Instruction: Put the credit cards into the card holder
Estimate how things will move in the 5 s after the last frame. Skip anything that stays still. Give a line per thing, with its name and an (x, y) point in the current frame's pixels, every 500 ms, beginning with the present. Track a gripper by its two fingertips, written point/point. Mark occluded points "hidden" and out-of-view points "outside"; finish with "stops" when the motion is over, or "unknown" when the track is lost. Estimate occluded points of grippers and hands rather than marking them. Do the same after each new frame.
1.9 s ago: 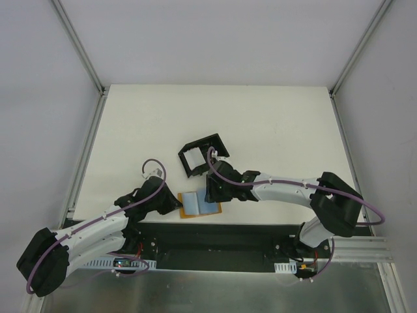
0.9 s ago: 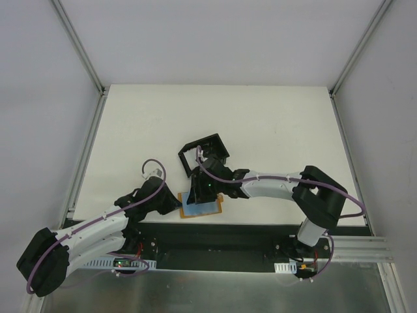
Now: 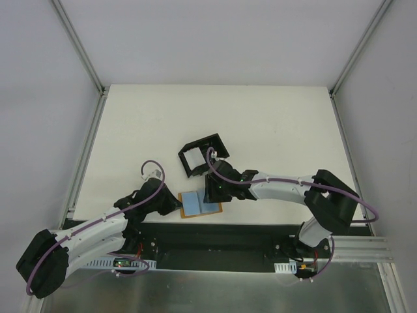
robot's right gripper: (205, 201)/(214, 200) (199, 202)/(208, 202) (182, 204)/(190, 203) (188, 195)/(197, 194) (204, 199)/(214, 198) (202, 202)/(212, 201) (192, 203)/(199, 200) (182, 196)/(190, 194) (190, 154)/(199, 153) (197, 154)/(206, 153) (197, 155)/(207, 154)

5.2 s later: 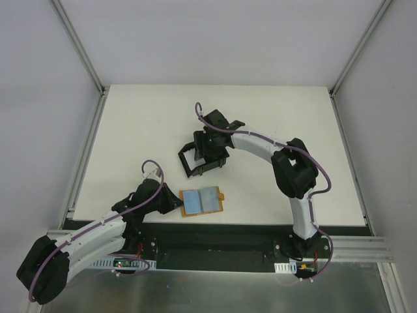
black tray with card stack: (203, 155) (202, 156) (201, 156) (200, 156) (198, 157) stops
gold credit card: hidden hidden hidden hidden hidden hidden (203, 151) (207, 161) (203, 194) (202, 198) (202, 200)
robot's right gripper: (197, 158)/(208, 157) (191, 157)/(202, 156) (191, 157)/(201, 157) (192, 155)/(199, 155) (194, 155)/(197, 155) (197, 152)/(198, 152) (206, 147)/(206, 147) (212, 155)/(212, 155) (205, 192)/(205, 192) (204, 196)/(204, 196) (204, 196)/(204, 196)

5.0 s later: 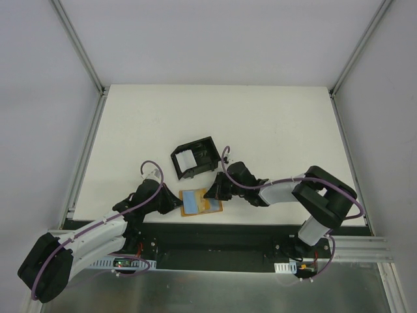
gold credit card: (202, 200) (201, 200) (197, 200) (197, 200) (195, 201) stops
robot's right gripper: (205, 196)/(205, 196) (204, 194)/(204, 194) (199, 197)/(200, 197) (200, 197)/(204, 197) (191, 199)/(196, 199) (197, 200)/(202, 199) (190, 201)/(195, 200) (192, 198)/(199, 197) (192, 203)/(198, 202) (199, 196)/(206, 195) (211, 198)/(212, 197)

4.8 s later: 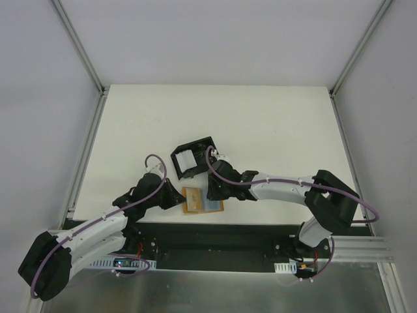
robot's left gripper: (186, 199)/(186, 199) (200, 194)/(200, 194) (187, 204)/(187, 204) (184, 203)/(185, 203) (184, 204)/(184, 204) (184, 204)/(184, 204) (185, 204)/(185, 204) (186, 202)/(186, 202) stops
robot's right gripper: (208, 196)/(212, 196) (211, 198)/(212, 198) (215, 188)/(220, 187) (208, 197)/(214, 197) (209, 199)/(215, 199) (203, 201)/(209, 201) (187, 202)/(193, 202) (197, 190)/(205, 189) (206, 198)/(215, 197) (189, 201)/(198, 200) (198, 189)/(207, 188)

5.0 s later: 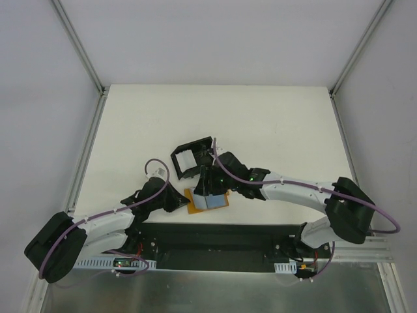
robot's right gripper: (196, 191)/(205, 190) (210, 196)/(220, 195) (206, 198)/(215, 197) (188, 199)/(197, 198) (188, 185)/(197, 183) (203, 190)/(212, 188) (190, 157)/(200, 156) (190, 161)/(200, 159) (186, 156)/(197, 155) (183, 160)/(196, 159) (184, 159)/(195, 159)

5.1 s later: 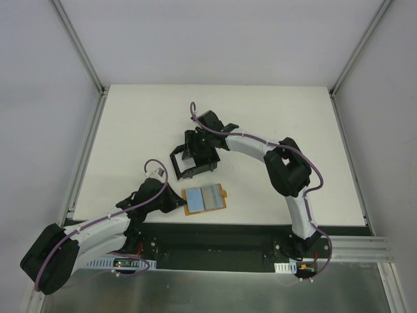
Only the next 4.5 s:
gold credit card: hidden hidden (190, 156) (197, 161) (205, 184) (208, 195) (207, 196) (207, 197) (203, 198) (199, 200)
robot's right gripper: (184, 158)/(195, 158) (187, 158)/(192, 158) (189, 155)/(190, 155) (202, 146)/(202, 146) (209, 185)/(209, 185) (208, 191)/(208, 191) (209, 193)/(209, 193) (209, 194)/(209, 194) (206, 194)/(206, 194) (199, 197)/(201, 197)

